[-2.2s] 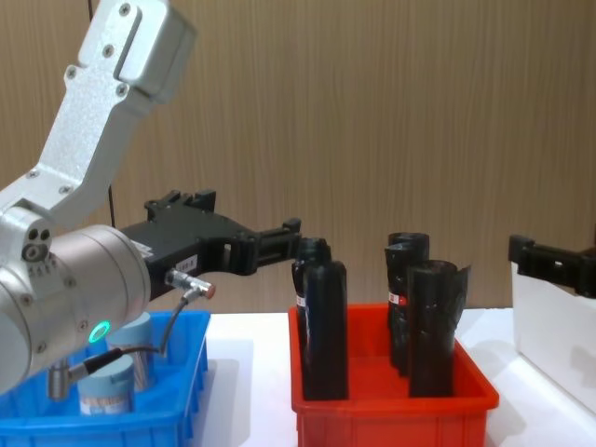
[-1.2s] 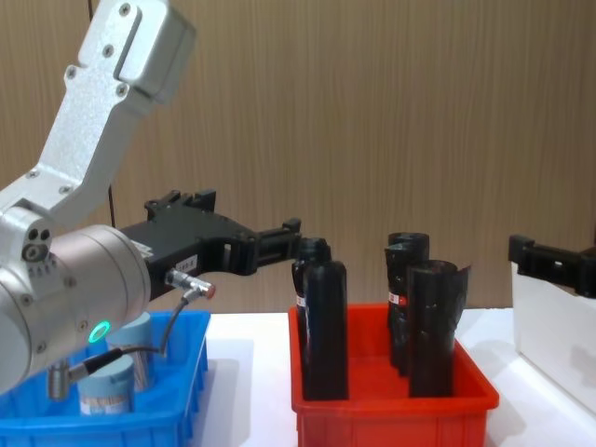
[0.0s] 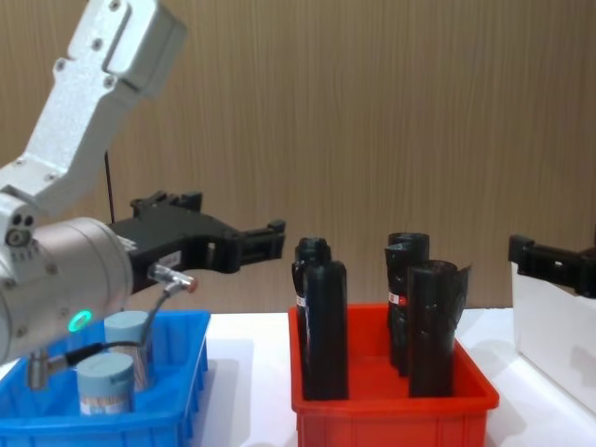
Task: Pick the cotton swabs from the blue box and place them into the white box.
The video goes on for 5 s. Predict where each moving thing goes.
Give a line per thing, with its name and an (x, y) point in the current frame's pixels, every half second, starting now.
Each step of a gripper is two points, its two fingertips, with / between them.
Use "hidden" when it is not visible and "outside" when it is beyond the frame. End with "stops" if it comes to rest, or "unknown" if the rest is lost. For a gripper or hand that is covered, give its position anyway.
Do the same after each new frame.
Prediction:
clear swab jar with blue lid: (106, 395) (106, 395) (106, 395) (106, 395) (106, 395) (107, 395) (111, 388) (136, 348) (161, 307) (213, 269) (274, 232)
left gripper: (278, 238)/(196, 205) (234, 252)/(152, 231) (198, 275)/(117, 267) (176, 301)/(97, 299) (159, 327)/(82, 328) (148, 350)/(75, 352) (152, 357)/(89, 359) (173, 315)/(117, 313) (194, 272)/(146, 267) (246, 228)/(202, 224) (310, 184)/(268, 182)

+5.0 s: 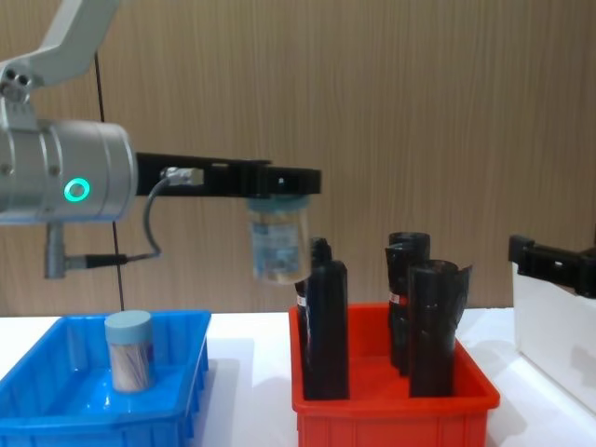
clear swab jar with blue lid: (278, 230) (315, 228) (322, 227) (328, 226) stops
left gripper: (314, 182)/(273, 179) (350, 178)/(310, 174) (358, 176)/(317, 173) (365, 175)/(324, 172) stops
right gripper: (514, 249)/(594, 237) (514, 249)/(594, 237) (494, 255)/(573, 240) (466, 265)/(543, 246) (409, 277)/(473, 263) (364, 280)/(424, 269) (334, 274)/(395, 263) (317, 266)/(378, 254) (305, 259)/(367, 245) (299, 261)/(366, 247) (295, 252)/(350, 243)

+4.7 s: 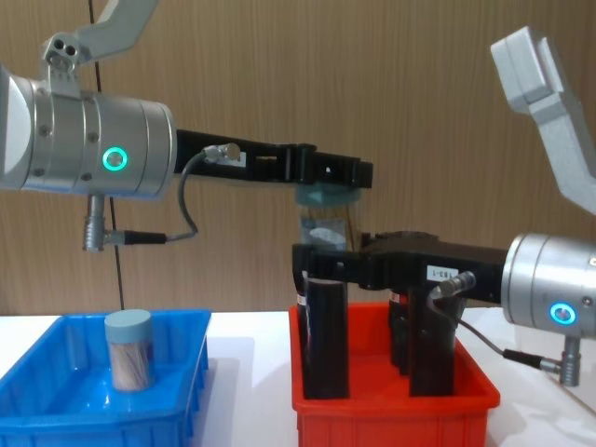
clear swab jar with blue lid: (329, 226) (325, 224) (316, 216) (374, 221) (433, 227) (492, 232) (586, 227) hidden hidden hidden hidden
left gripper: (366, 175)/(324, 172) (365, 173)/(323, 170) (376, 174)/(303, 170) stops
right gripper: (297, 258)/(363, 246) (294, 248)/(342, 241) (283, 237)/(332, 231) (343, 242)/(392, 237) (402, 248)/(452, 243) (462, 253)/(512, 249) (555, 247)/(594, 242) outside outside outside outside

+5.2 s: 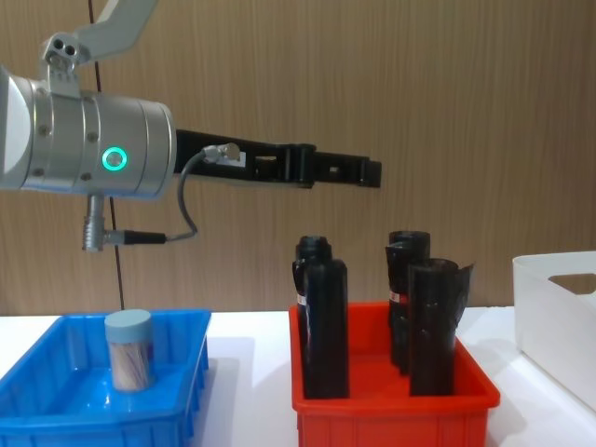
left gripper: (376, 174)/(303, 170) (373, 177)/(301, 173) (346, 207)/(271, 192) (319, 233)/(241, 207) (301, 238)/(217, 205) (296, 238)/(209, 204) stops
right gripper: outside outside outside (562, 275)/(594, 262) (530, 260)/(594, 247) (516, 250)/(594, 238) (514, 249)/(594, 237) (514, 249)/(594, 237) (504, 255)/(585, 240) (496, 274)/(569, 258) (483, 292)/(547, 277)

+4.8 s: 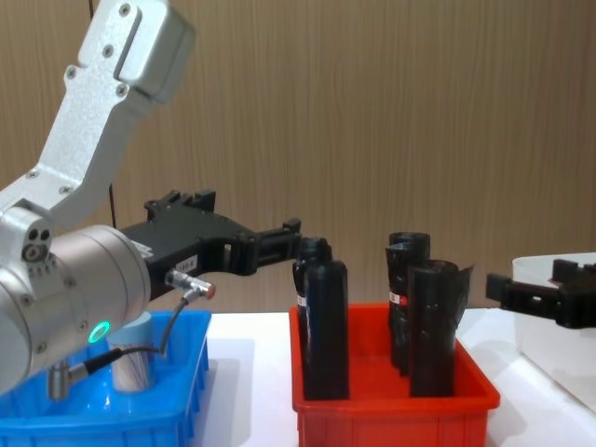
black garbage bag roll: (434, 339) (434, 339) (434, 339) (434, 339) (434, 339) (434, 339) (436, 337) (436, 326) (461, 265) (487, 205) (520, 152)
right gripper: (492, 287)/(558, 271) (470, 301)/(530, 286) (445, 314)/(503, 300) (427, 315)/(482, 300) (417, 310)/(470, 296) (413, 306)/(456, 293) (413, 305)/(451, 294) (414, 291)/(453, 281) (440, 227)/(481, 221) (465, 164)/(509, 160) (496, 109)/(542, 107)

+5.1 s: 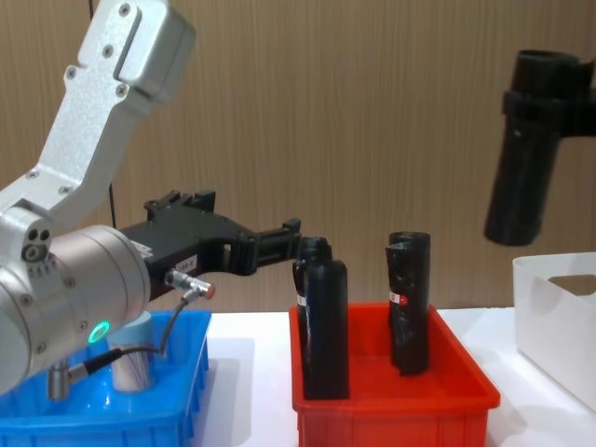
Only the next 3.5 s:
black garbage bag roll: (532, 147) (584, 147) hidden hidden hidden (585, 282) hidden hidden
right gripper: (508, 104)/(553, 102) (563, 103)/(594, 102) outside outside outside (583, 223)/(594, 218) stops

